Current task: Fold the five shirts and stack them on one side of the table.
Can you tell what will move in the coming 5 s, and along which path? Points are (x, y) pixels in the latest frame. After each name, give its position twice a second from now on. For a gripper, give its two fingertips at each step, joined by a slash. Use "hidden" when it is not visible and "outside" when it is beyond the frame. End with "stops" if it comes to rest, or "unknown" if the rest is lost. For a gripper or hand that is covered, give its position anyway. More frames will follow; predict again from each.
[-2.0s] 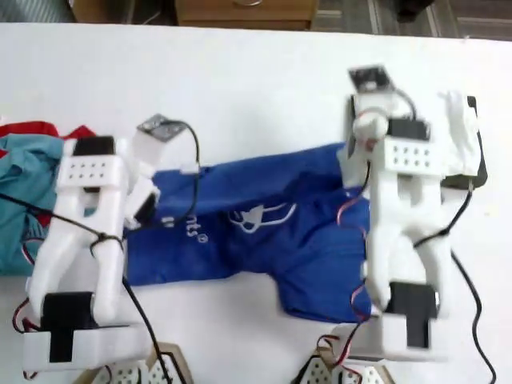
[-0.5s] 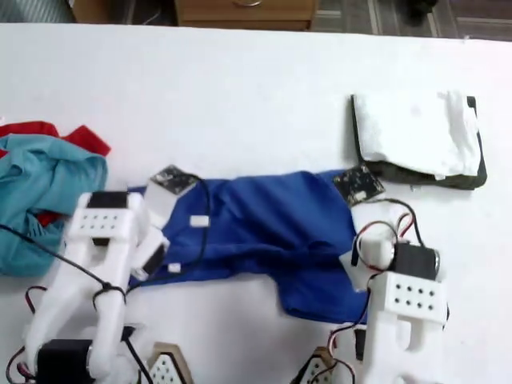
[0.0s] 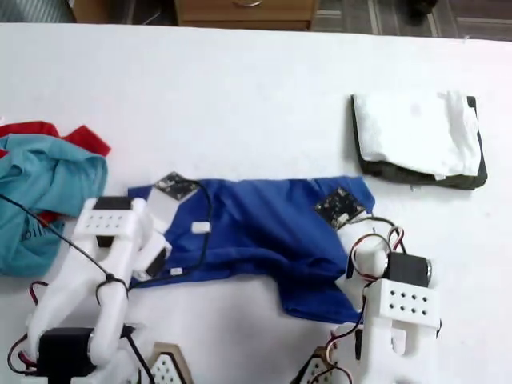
blue shirt: (260, 238) (260, 238) (260, 238) (259, 236) (255, 225) stops
left gripper: (150, 263)/(142, 259) (151, 250)/(135, 240) (161, 222)/(145, 212) (153, 210)/(145, 205) (144, 181)/(140, 179) (150, 186)/(141, 182) (151, 214)/(142, 209) (151, 239)/(143, 235) stops
right gripper: (349, 291)/(358, 287) (352, 277)/(369, 267) (333, 234)/(351, 225) (328, 210)/(337, 206) (336, 192)/(342, 190) (332, 204)/(344, 199) (313, 244)/(326, 236) (293, 282)/(306, 271) (283, 289)/(295, 275) (272, 296)/(283, 278) (263, 303)/(272, 282)

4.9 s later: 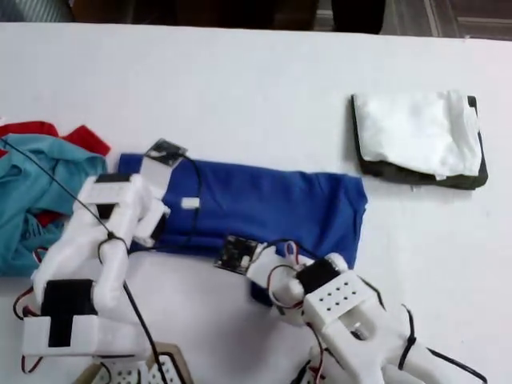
blue shirt: (254, 224) (254, 224) (254, 224) (254, 224) (253, 223) (251, 223) (247, 216) (243, 209) stops
right gripper: (264, 302)/(274, 281) (261, 307)/(267, 286) (263, 300)/(267, 290) (266, 291)/(270, 286) (272, 282)/(275, 277) (277, 273)/(281, 267) (283, 244)/(287, 239) (289, 211)/(294, 207) (308, 207)/(314, 204) (282, 213)/(288, 209) (268, 215)/(275, 210)

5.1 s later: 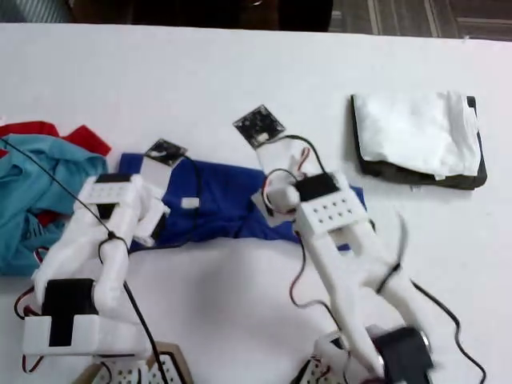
blue shirt: (242, 207) (241, 208) (239, 210) (239, 210) (238, 211) (238, 212) (238, 212) (238, 212) (238, 212) (233, 212) (228, 211)
left gripper: (150, 238)/(143, 234) (150, 238)/(143, 234) (150, 238)/(143, 234) (110, 228)/(101, 226) (88, 226)/(74, 226) (99, 220)/(79, 221) (125, 208)/(99, 210) (139, 205)/(110, 206) (131, 202)/(120, 202) (140, 196)/(134, 194) (153, 189)/(148, 186)
right gripper: (266, 215)/(272, 210) (318, 239)/(325, 236) (326, 242)/(332, 238) (261, 234)/(267, 229) (224, 241)/(229, 235) (275, 249)/(280, 245) (372, 251)/(379, 252) (390, 268)/(398, 269) (388, 273)/(396, 273) stops

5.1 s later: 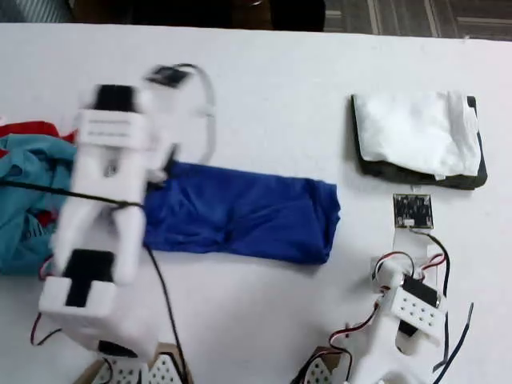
blue shirt: (226, 211) (244, 212) (261, 212) (275, 213) stops
left gripper: (156, 187)/(150, 185) (216, 196)/(211, 193) (276, 204)/(272, 201) (317, 207)/(312, 202) (285, 186)/(273, 178) (294, 217)/(289, 211) (318, 236)/(313, 230) (316, 242)/(311, 236) (311, 245)/(306, 239) (304, 211)/(299, 206) (308, 199)/(303, 194)
right gripper: (388, 274)/(395, 274) (388, 274)/(395, 274) (388, 274)/(395, 274) (388, 274)/(395, 274) (388, 274)/(395, 274) (388, 274)/(395, 274) (420, 276)/(427, 279) stops

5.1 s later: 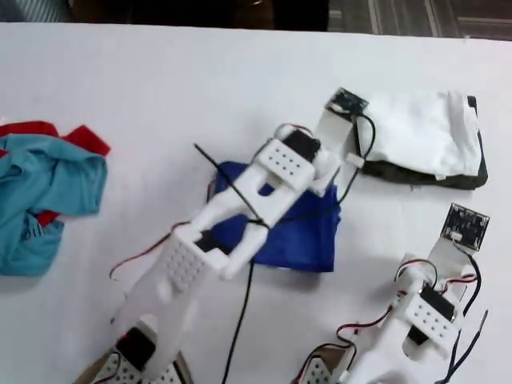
left gripper: (309, 197)/(304, 192) (274, 188)/(269, 185) (240, 180)/(234, 177) (223, 176)/(217, 173) (233, 177)/(226, 174) (237, 179)/(230, 176) (241, 181)/(234, 178) (268, 188)/(262, 185) (314, 214)/(309, 210) stops

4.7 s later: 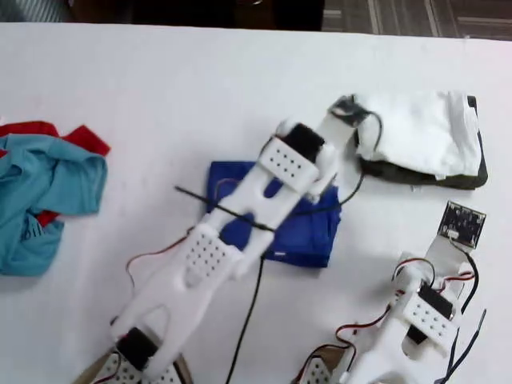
left gripper: (306, 202)/(302, 197) (321, 219)/(316, 214) (321, 208)/(316, 203) (275, 167)/(269, 163) (212, 198)/(206, 196) (150, 229)/(143, 228) (125, 242)/(118, 242) stops
right gripper: (419, 275)/(426, 278) (419, 275)/(426, 278) (420, 275)/(426, 278) (415, 272)/(422, 274) (388, 255)/(400, 255) (360, 238)/(378, 236) (337, 226)/(360, 223) (316, 218)/(343, 215) (306, 219)/(336, 215) (304, 224)/(336, 219) (305, 223)/(337, 219)

